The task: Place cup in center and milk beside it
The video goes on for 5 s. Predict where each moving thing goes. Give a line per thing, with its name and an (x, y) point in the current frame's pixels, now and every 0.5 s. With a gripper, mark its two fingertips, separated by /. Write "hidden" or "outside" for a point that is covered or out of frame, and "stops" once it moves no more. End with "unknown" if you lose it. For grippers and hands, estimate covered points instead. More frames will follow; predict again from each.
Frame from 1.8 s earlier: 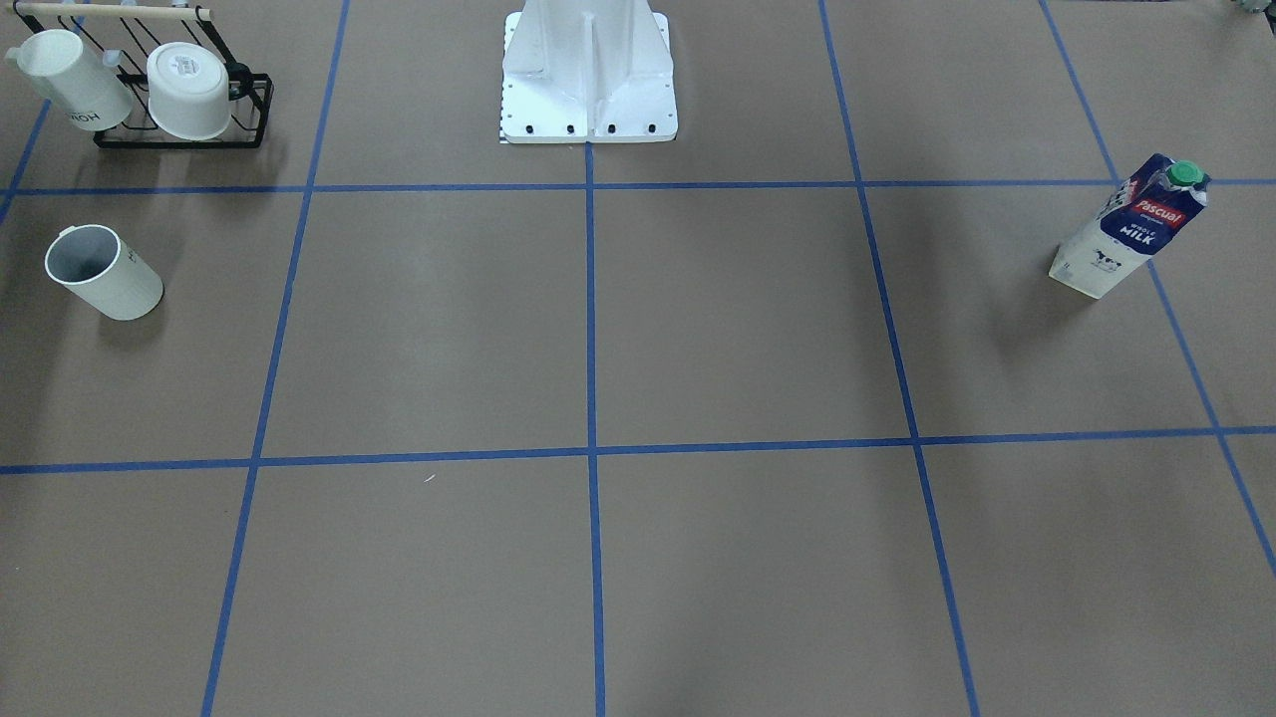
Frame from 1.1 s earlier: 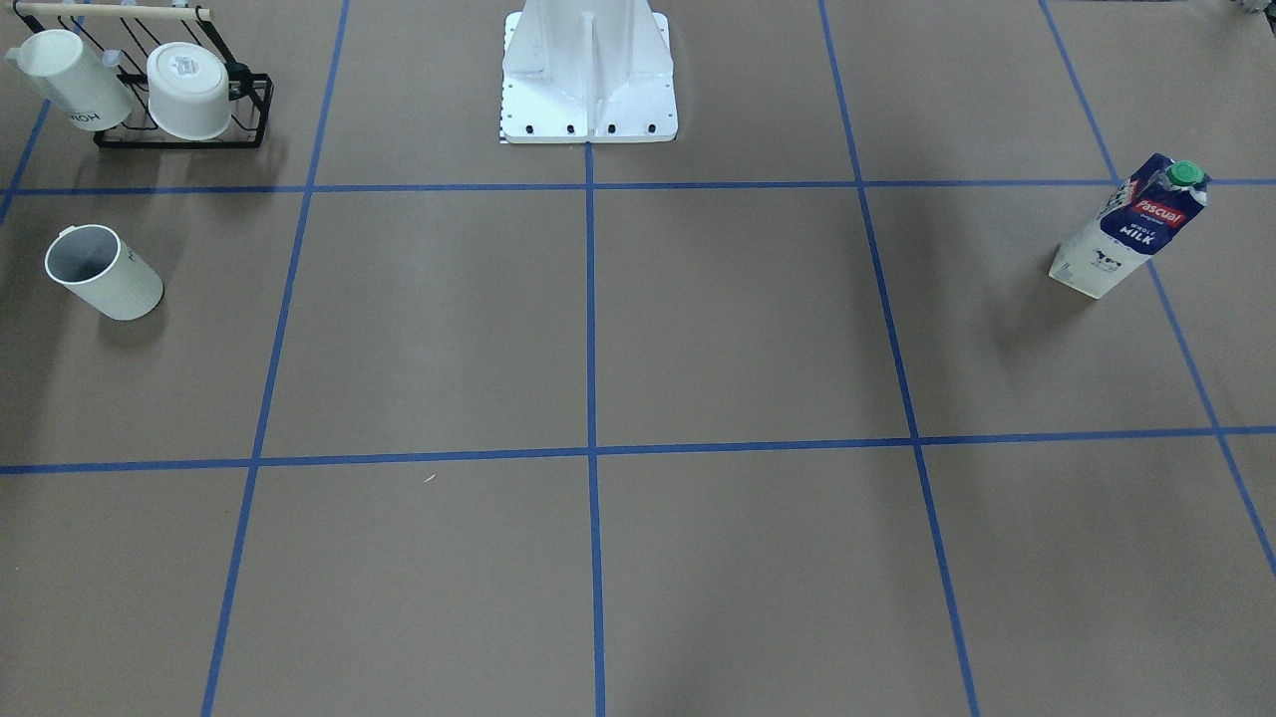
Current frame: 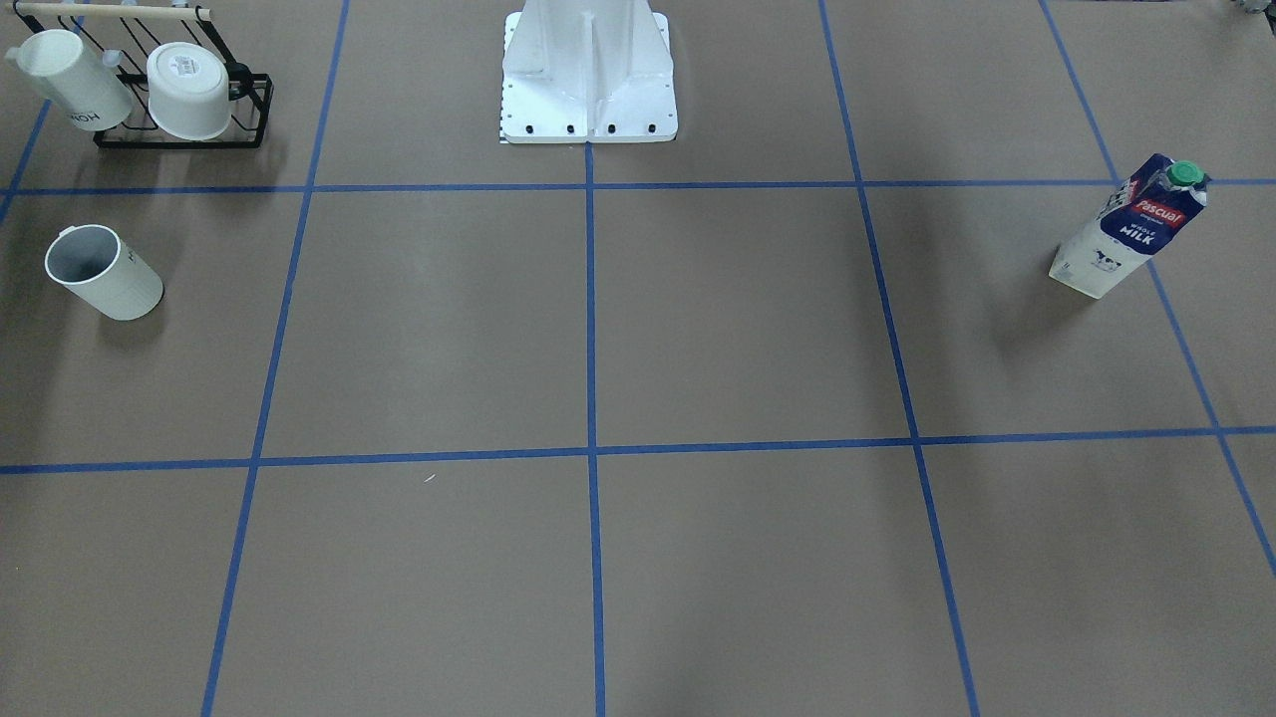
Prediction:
white cup: (104, 273) (104, 273) (104, 273) (104, 273) (104, 273) (104, 273) (104, 284) (105, 301) (127, 322) (305, 364) (449, 394)
robot's right gripper: outside outside outside (17, 293)/outside (78, 281)/(8, 301) (90, 281)/(22, 298) (81, 287)/(47, 295) (69, 292)/(66, 293) (59, 341)/(56, 342) (246, 382)/(243, 382) (432, 401)/(429, 401)

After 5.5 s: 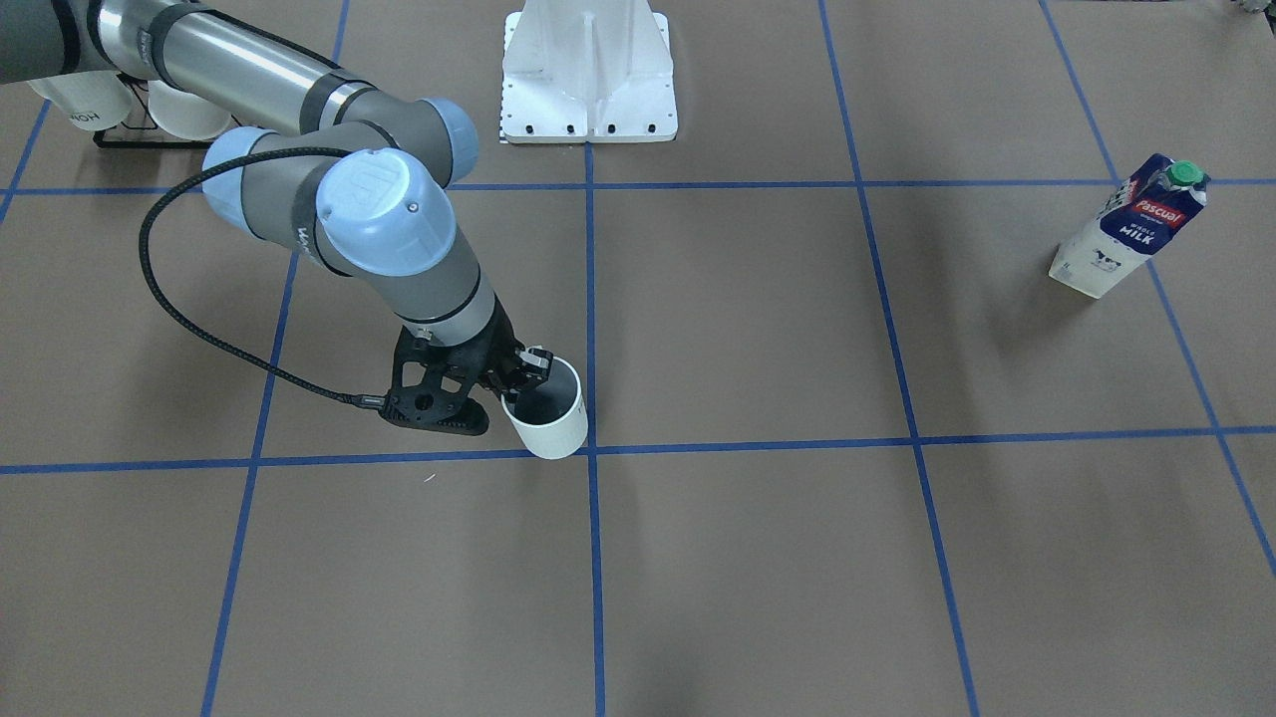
white cup: (544, 406) (550, 425) (556, 442) stops
robot's left gripper: outside outside outside outside/(1246, 209) (1252, 190)/(1173, 169) (1231, 188)/(1154, 165) (1225, 192)/(1148, 170) (1211, 196)/(1136, 173) (1197, 203)/(1125, 178) (1184, 207)/(1122, 185) (1164, 208)/(1127, 195)
robot's right gripper: (516, 413)/(513, 413) (535, 435)/(529, 434) (562, 435)/(508, 433) (483, 433)/(402, 430) (410, 432)/(331, 428) stops

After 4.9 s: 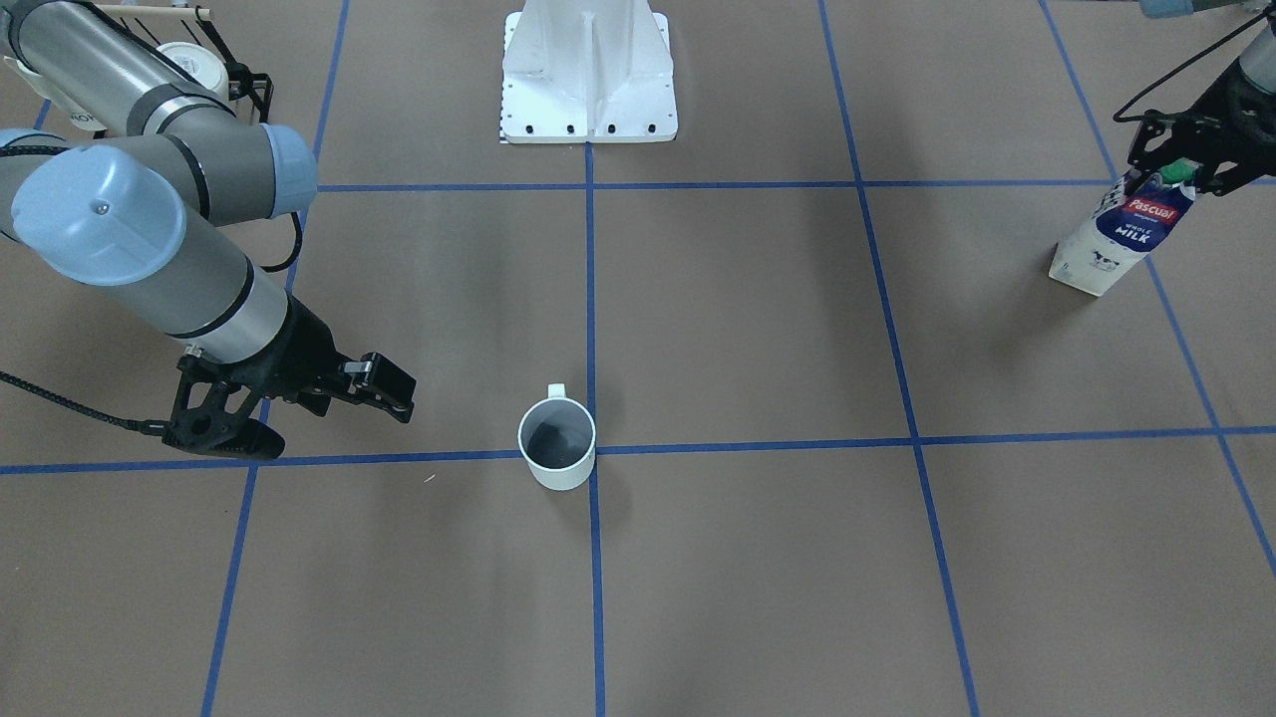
blue and white milk carton: (1122, 227) (1062, 248) (1001, 268) (888, 312) (715, 383) (664, 407) (648, 418) (636, 426) stops
robot's left gripper: (1167, 208)/(1129, 194) (1153, 221)/(1116, 206) (1084, 248)/(1039, 236) (854, 301)/(808, 297) (719, 380)/(674, 381) (679, 407)/(635, 409) (670, 415)/(627, 416) (682, 403)/(600, 406) (766, 359)/(674, 356) (1001, 328)/(912, 315) (1226, 334)/(1135, 325)
robot's right gripper: (404, 429)/(327, 425) (404, 429)/(327, 425) (401, 418)/(324, 416) (392, 417)/(316, 414) (389, 416)/(313, 413) (389, 416)/(313, 412) (388, 414)/(313, 411) (367, 394)/(289, 399) (339, 401)/(260, 409) (226, 407)/(149, 414) (0, 415)/outside

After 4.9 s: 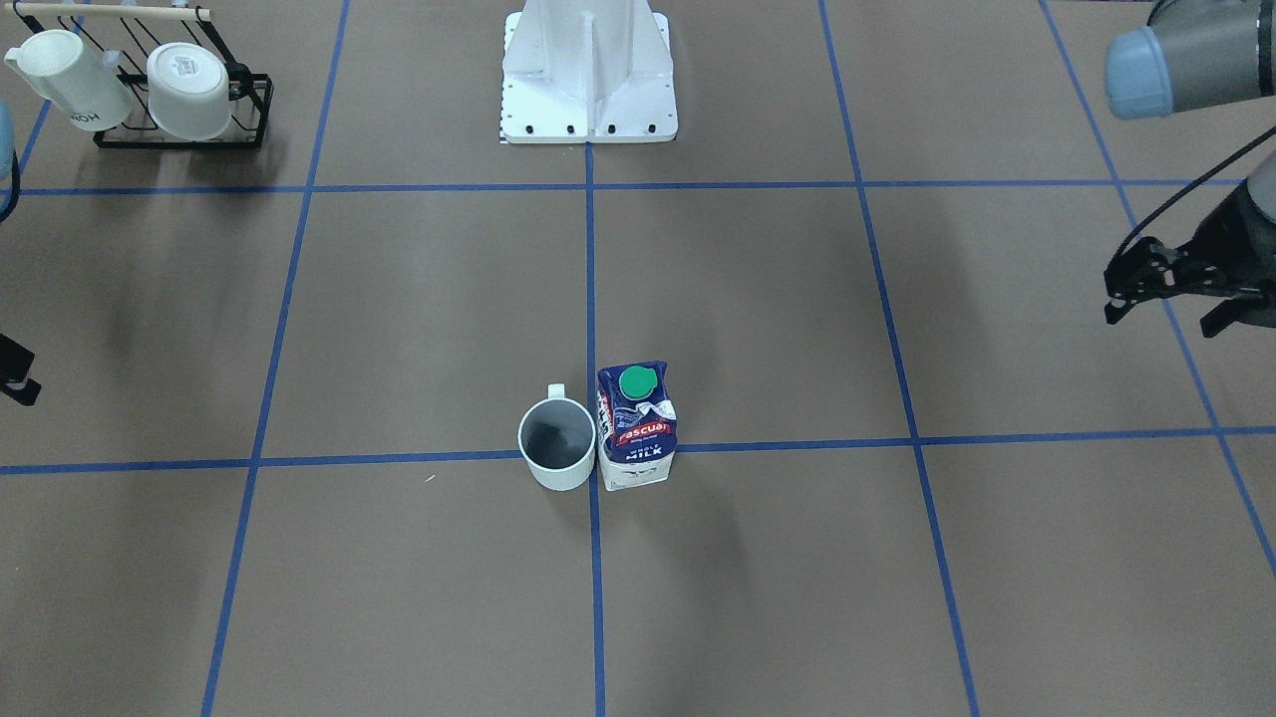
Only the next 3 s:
robot's left gripper: (1202, 331)/(1110, 320) outside outside stops
robot's right gripper: (33, 418)/outside outside outside outside outside stops

